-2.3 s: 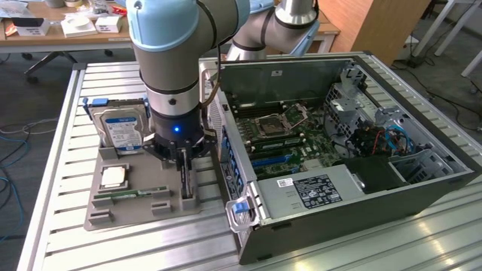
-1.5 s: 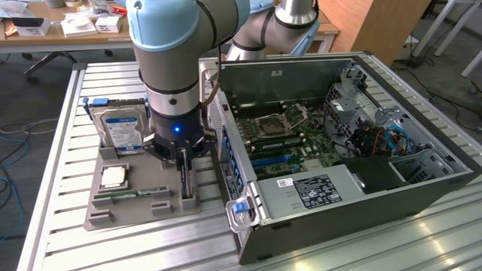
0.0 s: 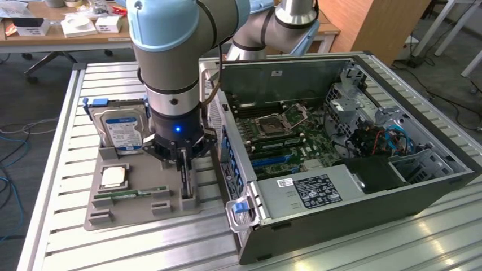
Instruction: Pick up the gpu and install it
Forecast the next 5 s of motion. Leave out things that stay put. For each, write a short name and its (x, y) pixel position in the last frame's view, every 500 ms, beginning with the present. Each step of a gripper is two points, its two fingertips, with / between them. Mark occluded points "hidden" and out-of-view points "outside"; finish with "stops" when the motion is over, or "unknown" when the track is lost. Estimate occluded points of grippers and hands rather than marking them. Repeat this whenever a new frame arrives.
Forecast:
slim graphics card: (184, 157) (184, 157) (184, 156) (183, 153) (183, 150) (182, 144) (182, 138) (181, 134) (181, 129) (180, 126) (180, 123)
gripper: (190, 166)/(182, 167) (190, 166)/(182, 167) (190, 164)/(182, 166) (190, 161)/(181, 163) (189, 157)/(181, 158) (188, 151)/(180, 152) (188, 145)/(179, 147) (188, 140)/(178, 141) (187, 137)/(178, 138) (187, 133)/(177, 134) (187, 130)/(177, 131)

